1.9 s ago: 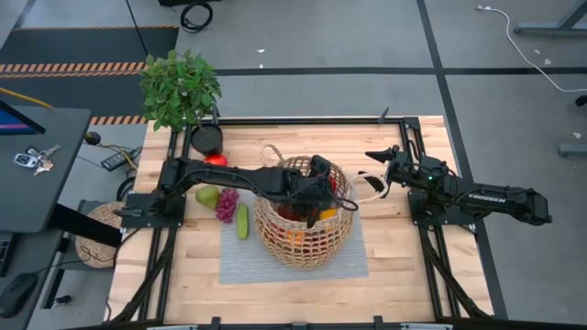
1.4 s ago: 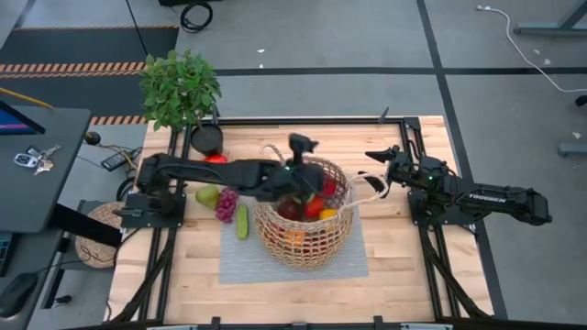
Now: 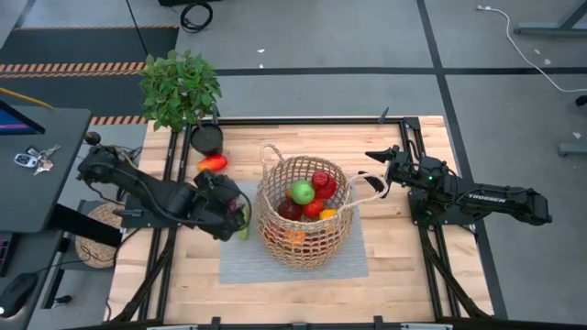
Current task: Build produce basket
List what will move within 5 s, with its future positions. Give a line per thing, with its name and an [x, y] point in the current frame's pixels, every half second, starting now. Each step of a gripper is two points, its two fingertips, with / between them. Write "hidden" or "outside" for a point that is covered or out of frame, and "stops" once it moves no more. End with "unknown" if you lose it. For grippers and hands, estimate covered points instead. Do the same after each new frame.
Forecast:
green pear: hidden hidden hidden hidden [206, 196] [203, 199] [196, 204] [199, 212] [211, 221] [223, 229] hidden
green apple: [303, 192] [303, 192] [303, 192] [303, 192] [303, 192] [294, 202] stops
robot's left gripper: [230, 183]/[245, 204] [231, 213]/[243, 232] [212, 201]/[227, 218] [210, 189]/[214, 212] [214, 186]/[211, 208] [210, 186]/[208, 208] [203, 191]/[203, 213] [204, 200]/[208, 218] [218, 205]/[223, 223] [227, 216]/[233, 235] [235, 223]/[241, 242]

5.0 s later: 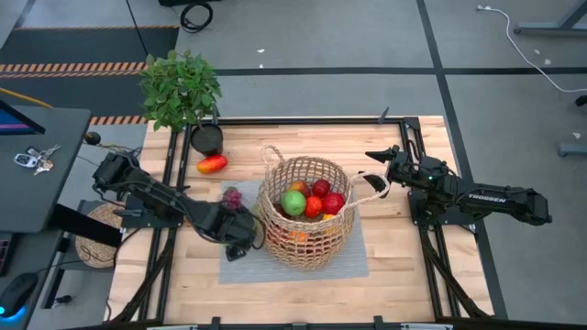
green pear: hidden hidden [267, 235] [282, 215] [297, 196] [303, 181] [305, 178] [309, 177] [313, 177] stops
robot's left gripper: [235, 223]/[241, 242] [243, 225]/[248, 245] [264, 222]/[269, 245] [288, 193]/[294, 217] [290, 181]/[301, 200] [293, 170]/[307, 182] [300, 162]/[307, 186] [309, 164]/[298, 181] [319, 176]/[303, 180] [322, 164]/[313, 183] [317, 166]/[315, 188]

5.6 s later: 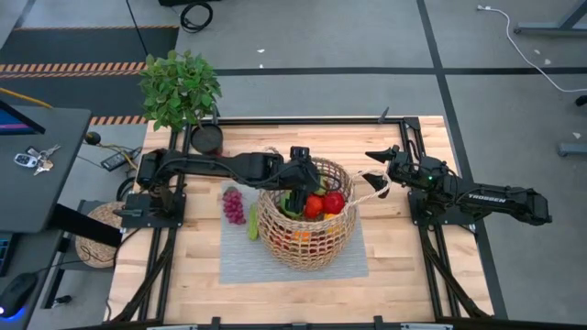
robot's left gripper: [314, 167]/[311, 191] [315, 165]/[313, 190] [323, 158]/[323, 185] [301, 179]/[303, 209] [266, 208]/[272, 237] [227, 186]/[239, 209] [208, 167]/[226, 181] [210, 163]/[226, 178] [209, 161]/[223, 177] stops

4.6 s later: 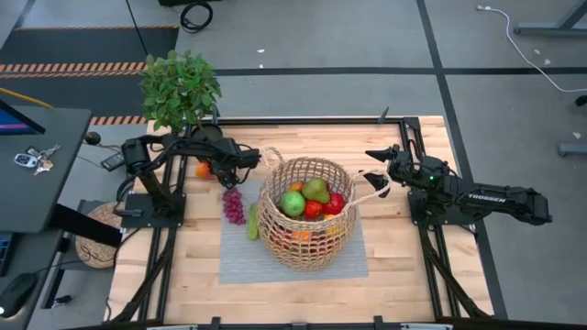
red-orange mango: [210, 167] [210, 171] [216, 173] [244, 151] [283, 113] [299, 143] [311, 164] [320, 171] [319, 165] [320, 166] [323, 170]
robot's left gripper: [206, 162]/[219, 177] [207, 163]/[218, 179] [213, 168]/[222, 179] [237, 150]/[248, 160] [278, 105]/[288, 120] [297, 136]/[300, 154] [314, 159]/[316, 178] [322, 165]/[318, 186] [326, 162]/[314, 168] [325, 159]/[315, 175] [327, 160]/[326, 180]

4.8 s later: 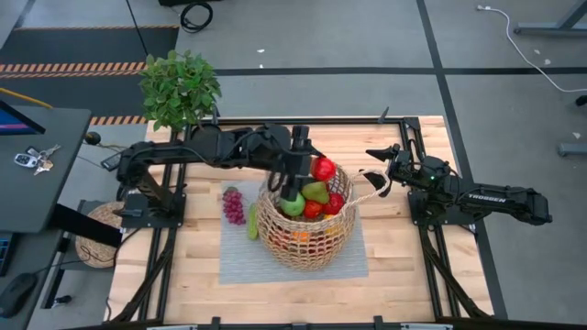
red-orange mango: [322, 170] [325, 170] [325, 166] [325, 167] [320, 186] [314, 200] [312, 204] [311, 209] [309, 212] stops
robot's left gripper: [325, 157]/[321, 178] [322, 160]/[328, 176] [319, 159]/[330, 166] [320, 160]/[331, 168] [321, 181]/[327, 193] [313, 192]/[309, 209] [316, 196]/[308, 212] [319, 190]/[312, 212] [298, 192]/[295, 216] [274, 214]/[275, 234] [265, 221]/[267, 235]

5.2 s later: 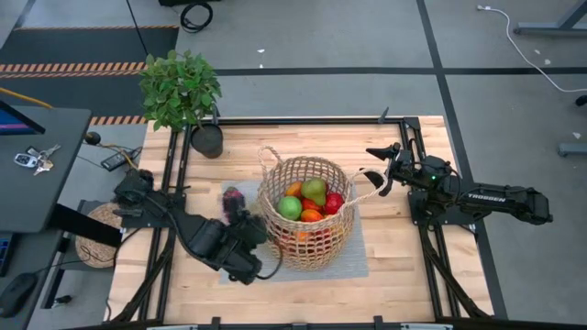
light green cucumber: [254, 222] [254, 222] [254, 222] [254, 221] [253, 220] [251, 220] [245, 218] [246, 223] [260, 235] [277, 233] [292, 229]
robot's left gripper: [256, 218]/[258, 228] [250, 239]/[253, 246] [248, 238]/[252, 243] [249, 231]/[259, 243] [246, 226]/[259, 238] [247, 224]/[256, 232] [238, 221]/[245, 228] [232, 235]/[238, 243] [253, 241]/[256, 252] [261, 240]/[263, 252] [284, 215]/[284, 228]

